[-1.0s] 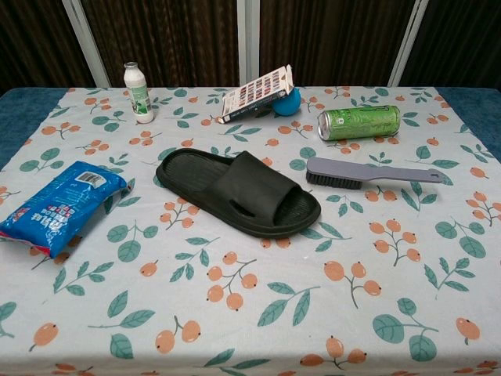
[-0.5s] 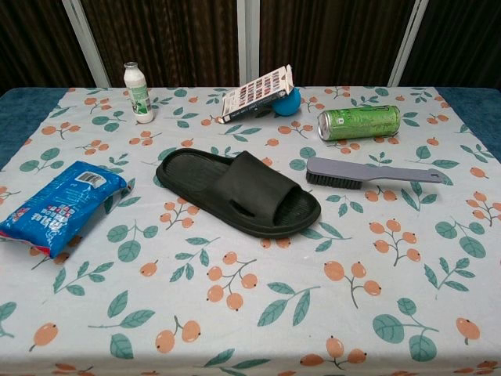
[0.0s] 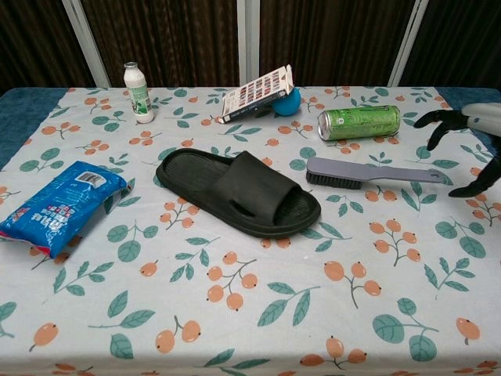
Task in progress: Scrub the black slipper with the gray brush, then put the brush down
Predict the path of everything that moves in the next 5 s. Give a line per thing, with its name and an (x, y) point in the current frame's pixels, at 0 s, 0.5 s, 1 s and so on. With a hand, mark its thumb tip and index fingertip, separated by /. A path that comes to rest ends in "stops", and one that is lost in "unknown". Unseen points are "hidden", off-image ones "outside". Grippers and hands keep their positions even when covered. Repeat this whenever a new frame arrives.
gray brush: (365, 172) (365, 172) (365, 173) (365, 173) (364, 164) (364, 136) (383, 70) (387, 63) (378, 81) (342, 121) (291, 144)
left robot hand: outside outside outside outside outside outside outside (146, 165)/(202, 110) (172, 188)/(224, 146) (177, 192)/(223, 154) (180, 193)/(224, 154)
right robot hand: (449, 194)/(414, 126) (413, 205)/(390, 166) (398, 205)/(380, 168) (387, 201)/(374, 168) (377, 191)/(371, 159) (378, 151)/(380, 131) (396, 88)/(402, 65) (399, 82)/(405, 59) (390, 96)/(395, 74) (356, 132)/(358, 110) (310, 147)/(309, 129)

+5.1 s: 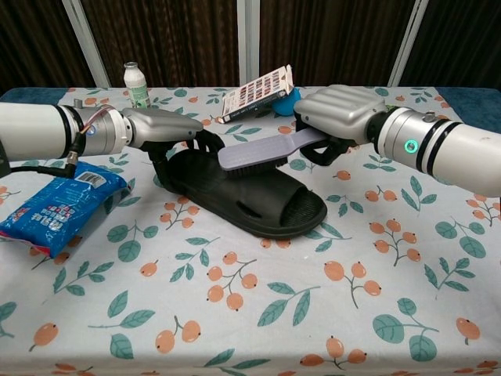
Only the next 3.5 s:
gray brush: (280, 148) (293, 149) (304, 148) (312, 160) (303, 177) (350, 158) (374, 149) (368, 174)
left robot hand: (181, 193)/(225, 154) (178, 191)/(224, 155) (177, 190)/(224, 154) (177, 189)/(224, 154) (176, 189)/(221, 154) (173, 172)/(218, 128) (136, 130)/(176, 69) (82, 104)/(114, 33)
right robot hand: (301, 150)/(298, 132) (310, 156)/(308, 136) (319, 155)/(318, 134) (326, 165)/(324, 145) (323, 182)/(318, 163) (366, 169)/(364, 144) (404, 159)/(386, 110) (420, 167)/(377, 94)

